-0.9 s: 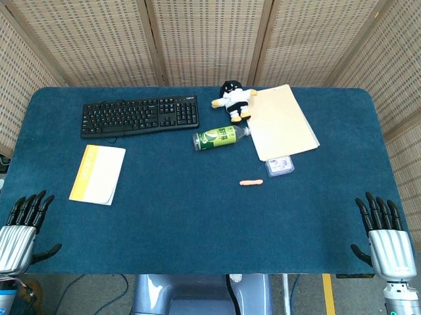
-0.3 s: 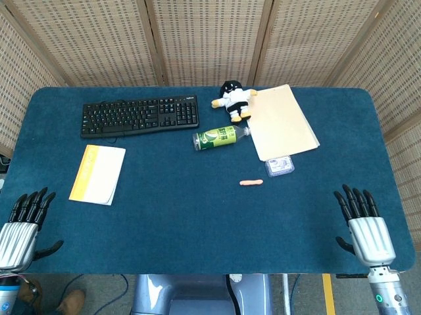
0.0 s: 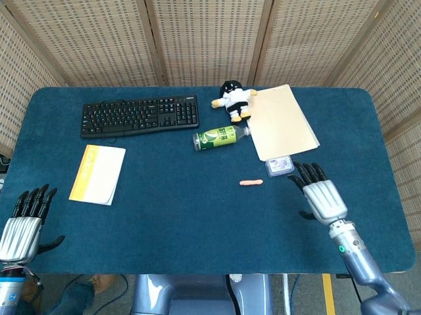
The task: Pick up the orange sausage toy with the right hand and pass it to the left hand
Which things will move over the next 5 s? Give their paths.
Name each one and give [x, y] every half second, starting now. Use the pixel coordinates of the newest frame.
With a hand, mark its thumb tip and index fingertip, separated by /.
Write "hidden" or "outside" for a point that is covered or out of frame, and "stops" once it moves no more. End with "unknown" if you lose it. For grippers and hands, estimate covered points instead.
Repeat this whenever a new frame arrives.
orange sausage toy: [251, 182] [251, 182] [251, 182] [251, 182] [251, 183] [248, 185] [233, 188] [205, 184] [188, 189] [191, 188] [193, 188]
left robot hand: [64, 236]/[57, 188] [62, 231]/[53, 184] [63, 231]/[55, 184] [63, 231]/[54, 184] [62, 231]/[54, 184] [63, 230]/[54, 183] [71, 223]/[69, 177] [103, 200]/[120, 161] [138, 199]/[157, 173] [166, 196]/[178, 180] [180, 194]/[191, 179]
right robot hand: [299, 212]/[287, 177] [266, 194]/[261, 174] [261, 190]/[257, 177] [259, 188]/[257, 178] [257, 187]/[255, 179] [253, 187]/[251, 179] [237, 190]/[235, 183] [210, 188]/[208, 181] [193, 192]/[191, 185] [195, 192]/[194, 184] [197, 192]/[196, 184]

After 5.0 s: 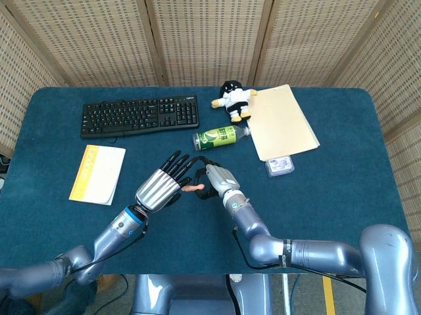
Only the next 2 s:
left robot hand: [180, 194]/[191, 179] [187, 194]/[197, 181] [191, 194]/[199, 183] [194, 193]/[201, 184] [187, 189]/[193, 179]
right robot hand: [197, 192]/[196, 184] [199, 193]/[198, 185] [200, 194]/[199, 185] [202, 193]/[201, 185] [211, 189]/[210, 181]

